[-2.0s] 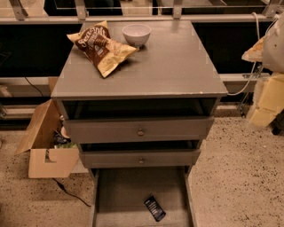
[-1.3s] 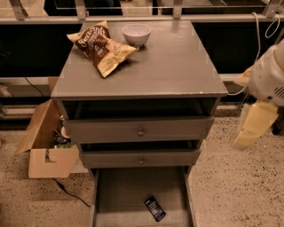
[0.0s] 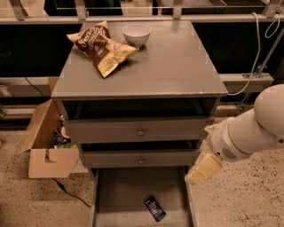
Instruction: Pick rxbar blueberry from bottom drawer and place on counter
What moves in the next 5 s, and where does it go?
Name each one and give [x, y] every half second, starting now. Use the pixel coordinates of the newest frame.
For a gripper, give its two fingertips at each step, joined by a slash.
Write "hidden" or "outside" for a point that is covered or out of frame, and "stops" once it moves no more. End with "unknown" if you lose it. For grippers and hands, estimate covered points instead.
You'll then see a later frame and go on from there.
robot gripper with yellow fingers: [205, 129]/[187, 181] [196, 148]/[181, 201] [184, 163]/[170, 211] [177, 166]/[163, 210] [171, 169]/[158, 211] [167, 177]/[154, 215] [162, 185]/[150, 219] [159, 190]/[148, 223] [160, 192]/[147, 223] [160, 193]/[146, 223] [159, 194]/[144, 223]

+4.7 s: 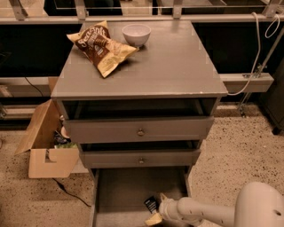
dark blue rxbar snack bar: [155, 208] [155, 208] [155, 208] [156, 207] [157, 206] [156, 205] [164, 192] [172, 179] [173, 179] [185, 173] [197, 167]
robot gripper with yellow fingers: [161, 194]/[146, 223] [158, 193]/[144, 222] [158, 193]/[144, 217] [157, 194]/[146, 209] [156, 195]/[149, 206] [154, 194]/[148, 205] [162, 181]/[156, 192] [170, 168]/[164, 179] [171, 168]/[165, 179] [183, 162]/[176, 173] [195, 156]/[187, 168]

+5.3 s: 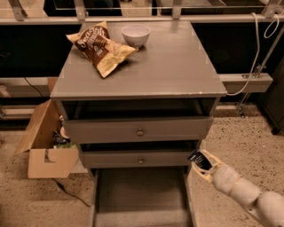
dark blue rxbar snack bar: [201, 162] [201, 159] [201, 143] [201, 120] [200, 109] [199, 86] [194, 59] [192, 51] [188, 47] [180, 49] [174, 48]
robot gripper with yellow fingers: [201, 150]/[192, 163] [200, 148]/[191, 161] [200, 131]/[191, 146] [200, 108]/[191, 125] [198, 94]/[189, 114] [191, 71]/[186, 92] [185, 44]/[184, 68] [182, 36]/[182, 58] [177, 33]/[178, 52] [170, 36]/[171, 53] [165, 36]/[166, 53]

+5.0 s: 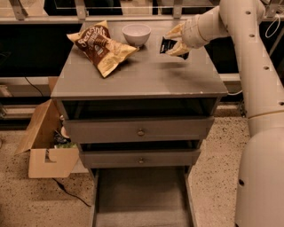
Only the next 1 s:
dark blue rxbar snack bar: [174, 48] [173, 53] [169, 63]
robot gripper with yellow fingers: [165, 36]/[166, 53] [165, 35]/[167, 57] [167, 26]/[170, 67]

